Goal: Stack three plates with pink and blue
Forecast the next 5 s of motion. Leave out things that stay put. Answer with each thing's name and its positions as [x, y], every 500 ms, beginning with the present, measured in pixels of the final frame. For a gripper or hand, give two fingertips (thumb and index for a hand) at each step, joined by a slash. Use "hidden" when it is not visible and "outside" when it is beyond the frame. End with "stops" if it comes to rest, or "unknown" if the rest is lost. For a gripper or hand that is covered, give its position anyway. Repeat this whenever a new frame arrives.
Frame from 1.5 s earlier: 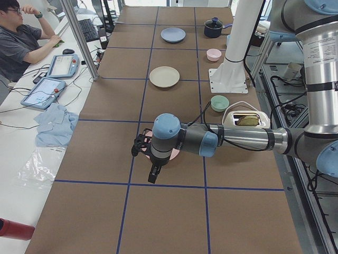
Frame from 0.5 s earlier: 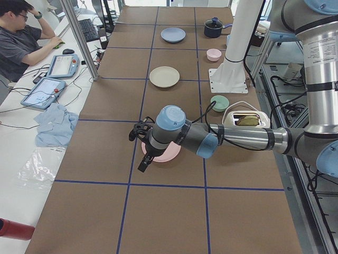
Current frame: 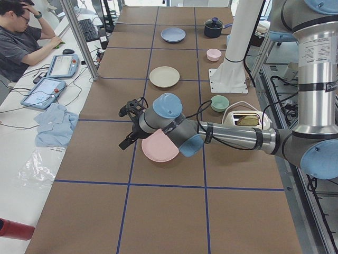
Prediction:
pink plate: [161, 145] [161, 145] [161, 145] [161, 145] [161, 145] [164, 140] [167, 135] [163, 108] [159, 83] [161, 80] [163, 77]
hand on the left: [23, 7]/[20, 3] [25, 6]/[21, 2] [26, 5]/[23, 1] [27, 4]/[24, 1] [27, 14]/[25, 14] [26, 13]/[24, 11] [25, 10]/[22, 6] [24, 10]/[20, 7] [23, 10]/[18, 7] stops
robot's left gripper: [122, 146]/[136, 134] [136, 152]/[147, 139] [148, 164]/[156, 150] [154, 165]/[159, 152] [157, 164]/[161, 154] [160, 160]/[161, 157] [161, 150]/[162, 149] [156, 126]/[157, 125] [155, 94]/[155, 93] [161, 82]/[161, 81] [161, 82]/[161, 81]
robot's right gripper: [163, 4]/[160, 0] [162, 11]/[160, 7] stops

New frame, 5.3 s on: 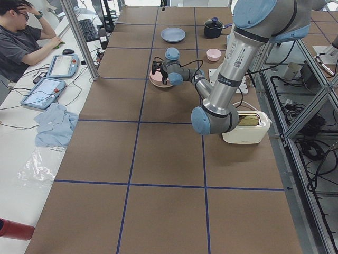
blue plate: [173, 35] [173, 35] [173, 35] [173, 35] [173, 35] [173, 35] [172, 36] [171, 37] [161, 37] [161, 52] [163, 63]
robot's left gripper: [163, 83]/[163, 82] [162, 84]/[163, 78] [152, 89]/[158, 79] [141, 98]/[150, 89] stops
robot's right gripper: [162, 11]/[161, 7] [163, 12]/[161, 8] [167, 16]/[166, 12] [171, 25]/[170, 21] [172, 29]/[172, 26] [173, 30]/[172, 27] [173, 30]/[173, 29] [170, 29]/[170, 29] [159, 30]/[159, 30] [158, 44]/[158, 44] [165, 57]/[165, 57]

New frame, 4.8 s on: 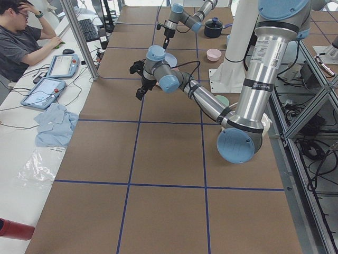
blue plate: [163, 61] [164, 65] [165, 69] [166, 73] stops
robot's left gripper: [140, 99]/[150, 90] [140, 100]/[150, 91] [140, 100]/[150, 91] [140, 100]/[150, 91] [140, 100]/[150, 91] [141, 102]/[150, 93] [136, 113]/[146, 103] [128, 137]/[142, 128] [132, 172]/[145, 157] [141, 190]/[150, 172] [142, 190]/[151, 172]
robot's right gripper: [162, 53]/[162, 53] [168, 60]/[168, 59] [168, 62]/[168, 62] [166, 62]/[166, 62] [165, 63]/[165, 61] [160, 60]/[161, 55] [152, 39]/[152, 33] [156, 12]/[153, 7] [171, 3]/outside [174, 3]/outside [174, 3]/outside

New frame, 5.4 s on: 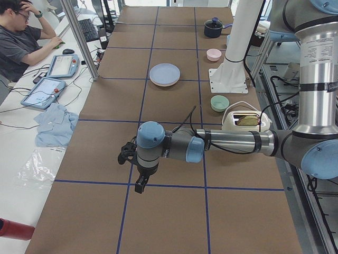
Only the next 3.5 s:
hand on the left: [24, 10]/[20, 6] [25, 9]/[20, 5] [25, 8]/[21, 3] [25, 8]/[20, 3] [22, 13]/[17, 9] [18, 27]/[14, 23] [12, 33]/[8, 30] [7, 38]/[3, 35]
robot's left gripper: [142, 190]/[151, 172] [148, 195]/[155, 176] [152, 195]/[156, 175] [151, 193]/[156, 173] stops

